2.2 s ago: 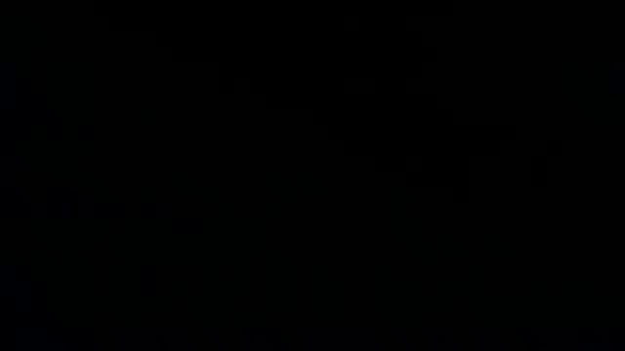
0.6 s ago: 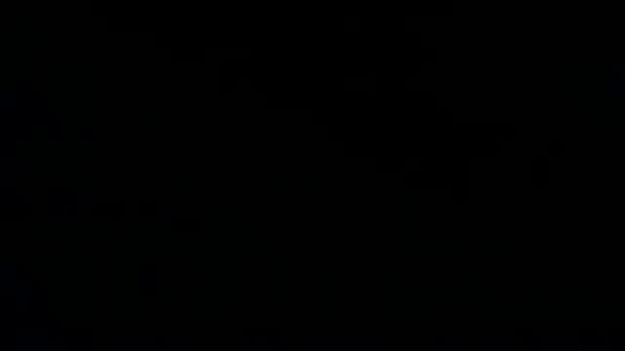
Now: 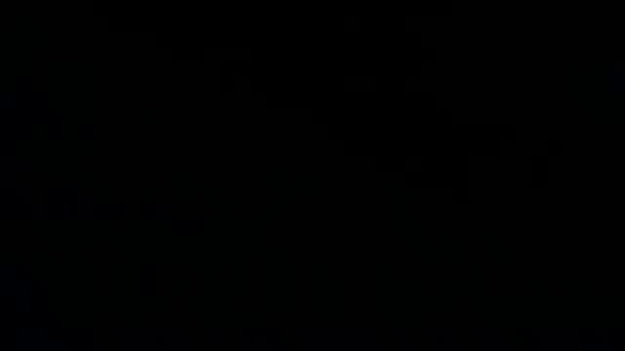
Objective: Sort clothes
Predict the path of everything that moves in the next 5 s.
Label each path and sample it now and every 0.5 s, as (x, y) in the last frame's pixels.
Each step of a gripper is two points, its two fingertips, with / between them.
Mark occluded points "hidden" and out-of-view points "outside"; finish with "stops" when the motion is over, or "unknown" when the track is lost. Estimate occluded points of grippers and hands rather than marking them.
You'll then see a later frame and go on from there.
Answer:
dark green ribbed sweater: (312, 175) (312, 175) (312, 175) (312, 175) (312, 175) (312, 175) (312, 175) (312, 175) (301, 174) (282, 171) (277, 171)

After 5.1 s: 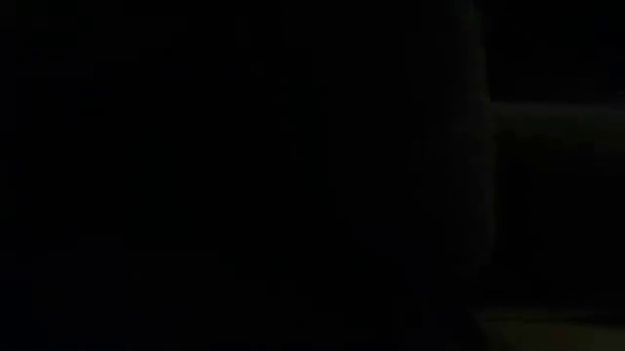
dark green ribbed sweater: (276, 171) (312, 171) (328, 140) (336, 123) (335, 125) (334, 127) (331, 137) stops
gripper: outside outside outside outside outside outside (277, 35)/(288, 40) (243, 48)/(253, 50) (203, 57)/(213, 57) (191, 66)/(202, 64) (190, 83)/(201, 79)

